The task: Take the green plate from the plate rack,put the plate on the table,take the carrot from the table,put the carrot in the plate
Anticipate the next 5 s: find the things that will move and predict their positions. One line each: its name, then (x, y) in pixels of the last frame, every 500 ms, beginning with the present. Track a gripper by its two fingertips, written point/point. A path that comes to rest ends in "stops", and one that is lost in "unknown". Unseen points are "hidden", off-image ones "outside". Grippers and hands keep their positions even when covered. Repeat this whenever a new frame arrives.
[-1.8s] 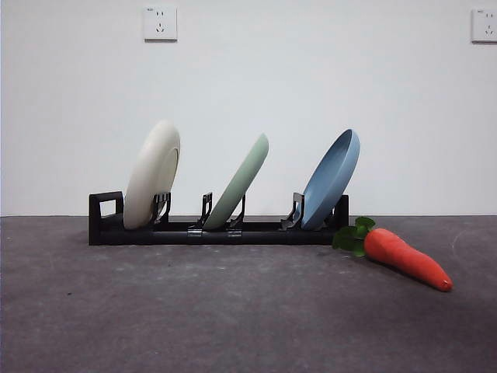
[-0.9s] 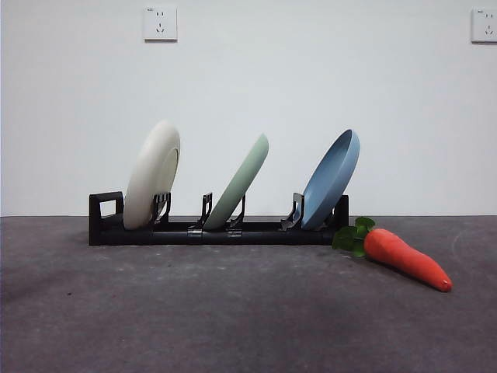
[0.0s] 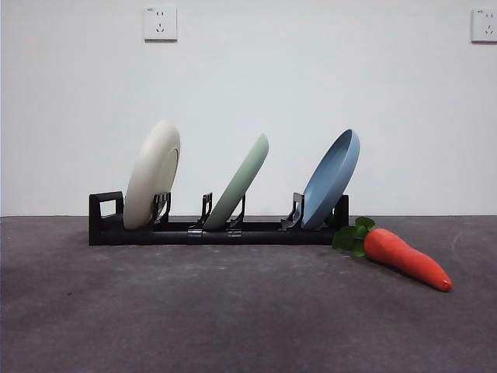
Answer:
green plate: (236, 183) (236, 183) (236, 183) (236, 183) (236, 181) (237, 155) (221, 99) (193, 96) (197, 246) (206, 273) (207, 274)
left gripper: outside (129, 31)/(169, 0) (190, 76)/(235, 55) (232, 148)/(279, 141) (244, 166)/(270, 165) (252, 131)/(260, 133) (242, 70)/(248, 74) (223, 73)/(227, 82) (213, 246)/(216, 259) (222, 273)/(231, 302) outside

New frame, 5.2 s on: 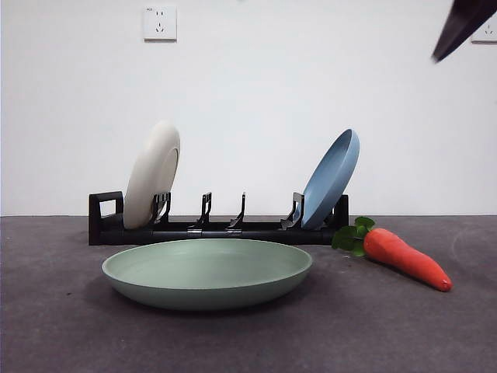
orange carrot with green leaves: (396, 254) (396, 254) (376, 234) (320, 181) (250, 209) (215, 255) stops
right gripper: (433, 61)/(495, 64) (367, 194)/(427, 198) (339, 240)/(393, 234) (291, 184)/(333, 178) (225, 213)/(264, 207) (188, 261)/(241, 256) (196, 148)/(265, 163) (369, 22)/(431, 52) outside outside outside

